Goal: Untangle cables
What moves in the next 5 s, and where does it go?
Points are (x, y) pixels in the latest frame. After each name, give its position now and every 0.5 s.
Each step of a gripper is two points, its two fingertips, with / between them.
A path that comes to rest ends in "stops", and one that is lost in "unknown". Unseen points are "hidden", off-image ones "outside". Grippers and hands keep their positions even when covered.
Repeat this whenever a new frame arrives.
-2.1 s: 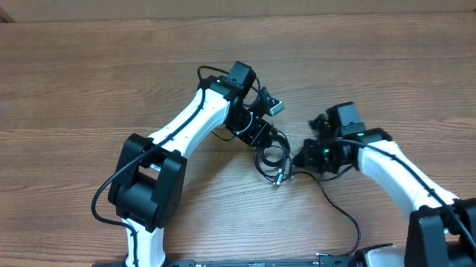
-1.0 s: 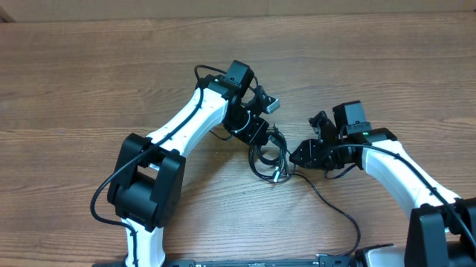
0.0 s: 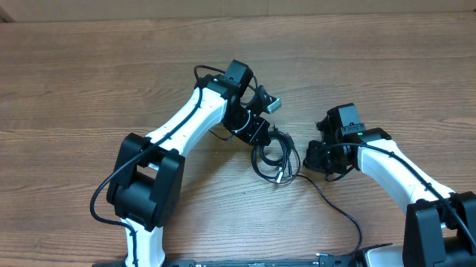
long black cable: (293, 175) (254, 135) (212, 75) (208, 80) (231, 138) (228, 155) (222, 174) (225, 178) (224, 174) (224, 171) (225, 168)
black cable with white tag: (276, 156) (236, 104) (201, 42) (208, 59) (241, 132) (241, 143) (233, 162) (242, 160) (240, 159) (241, 150) (242, 141)
robot's left gripper: (267, 142)/(267, 142) (226, 103)/(227, 103) outside (211, 51)/(211, 51) (234, 110)/(234, 110) (235, 130)/(236, 130) (221, 142)/(221, 142) (233, 146)/(244, 151) (227, 140)/(241, 146) (220, 144)/(236, 151) (228, 149)/(228, 149)
robot's right gripper: (306, 164)/(308, 165) (303, 166)/(315, 169) stops

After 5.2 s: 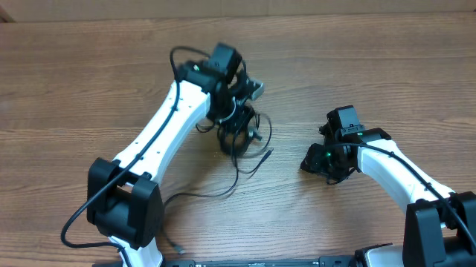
long black cable: (225, 167) (225, 164) (225, 161) (225, 159) (225, 159) (225, 159) (225, 159) (225, 159) (225, 155) (226, 152) (236, 152)
black cable with white tag: (242, 137) (244, 140) (246, 143) (248, 146) (248, 147) (248, 147) (248, 147) (248, 147) (244, 137) (243, 129) (257, 132)
robot's left gripper: (244, 128)/(244, 128) (246, 130)/(246, 130) (228, 126)/(236, 133) (227, 105)/(238, 110) (231, 142)/(239, 144) (228, 131)/(237, 133) (232, 125)/(242, 127) (235, 133)/(238, 133) (237, 126)/(237, 126) (232, 90)/(232, 90) (255, 96)/(255, 96)
robot's right gripper: (303, 168)/(316, 172) (303, 168)/(316, 172) (303, 168)/(316, 171) (304, 168)/(316, 171) (303, 168)/(316, 171) (304, 168)/(316, 171) (304, 168)/(316, 171) (304, 168)/(316, 171) (304, 168)/(316, 172) (295, 155)/(308, 159) (279, 130)/(292, 132)

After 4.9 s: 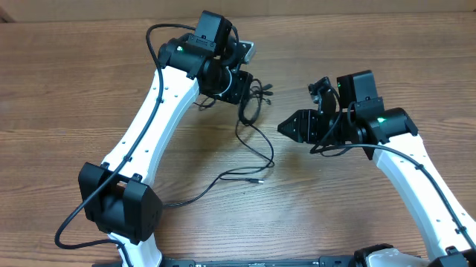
long black cable: (232, 152) (253, 154) (260, 163) (264, 173) (254, 167) (250, 165) stops
black cable with white tag: (253, 131) (272, 137) (282, 147) (288, 158) (278, 157) (273, 160) stops
robot's left gripper: (248, 96)/(248, 96) (275, 98)/(275, 98) (285, 97)/(285, 97) (225, 87)/(225, 87) (235, 100)/(246, 100) (239, 119)/(252, 122) (235, 136)/(250, 138) (242, 143)/(256, 142) (243, 149)/(259, 145) (254, 144)/(265, 141) (255, 146)/(259, 145)
robot's right gripper: (280, 130)/(293, 131) (280, 127)/(293, 130) (292, 136)/(292, 136) (328, 153)/(328, 153) (280, 141)/(280, 141) (275, 141)/(275, 141) stops

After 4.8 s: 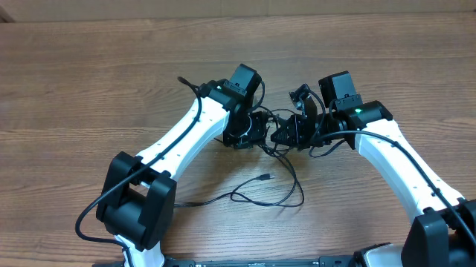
long black cable: (251, 165) (246, 165) (241, 163) (235, 162) (237, 165) stops
black cable with white tag: (276, 160) (270, 161) (264, 160) (257, 158) (258, 162) (258, 163) (258, 163) (258, 163) (258, 163) (259, 165) (259, 167)
robot's left gripper: (252, 146)/(263, 143) (257, 143)/(257, 143) (248, 133)/(248, 133) (224, 130)/(224, 130) (230, 133)/(230, 133) (233, 134)/(233, 134) stops
robot's right gripper: (273, 139)/(274, 139) (274, 140)/(274, 140) (304, 156)/(304, 156) (339, 170)/(339, 170) (270, 157)/(286, 160) (265, 169)/(284, 174) (260, 168)/(278, 180) (259, 173)/(278, 185) (263, 163)/(278, 174) (271, 175)/(283, 187) (267, 181)/(273, 187)

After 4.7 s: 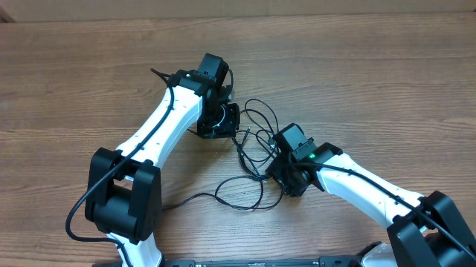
long black cable: (238, 168) (238, 168) (239, 170) (243, 172) (252, 161) (254, 162) (254, 166) (254, 169) (254, 169) (255, 169) (253, 164)
black cable with white tag: (259, 166) (259, 168) (260, 169) (268, 167) (281, 142) (285, 142) (285, 150) (286, 155) (286, 154) (286, 154) (286, 150)
robot's left gripper: (233, 135)/(233, 135) (235, 136)/(235, 136) (233, 137)/(233, 137) (198, 135)/(198, 135) (178, 98)/(178, 98) (186, 104)/(186, 104) (221, 110)/(223, 110) (229, 118)/(232, 118) (235, 123)/(252, 124) (240, 137)/(255, 137) (251, 130)/(251, 130)
robot's right gripper: (268, 175)/(280, 186) (268, 183)/(274, 188) (275, 187)/(275, 187) (306, 178)/(306, 178) (329, 111)/(329, 111) (292, 105)/(292, 105) (290, 88)/(290, 88) (316, 119)/(323, 123) (335, 142)/(363, 153) (340, 141)/(369, 154) (338, 139)/(368, 153)

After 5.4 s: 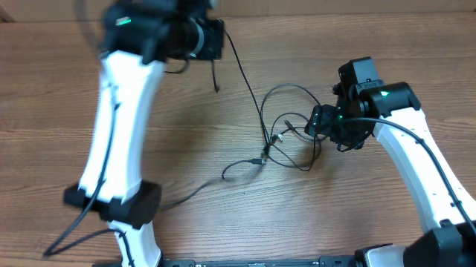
long black cable: (247, 147) (209, 133) (193, 141) (192, 144) (192, 144) (192, 144) (192, 144) (192, 144) (192, 144) (199, 139) (208, 130)
black cable with white tag: (286, 133) (272, 126) (269, 123) (269, 122) (269, 122) (269, 122) (269, 122) (269, 122) (269, 122) (270, 119) (271, 113)
robot's left gripper: (217, 42)/(217, 42) (113, 7)/(113, 7) (115, 46)/(131, 39) (185, 61)/(200, 59) (232, 89)/(241, 91) (233, 99)/(240, 101) (228, 105)/(234, 107) (229, 105)/(236, 106) (228, 107)/(236, 109) (230, 114)/(231, 114) (246, 65)/(246, 65)
robot's right gripper: (307, 131)/(334, 139) (300, 143)/(326, 149) stops

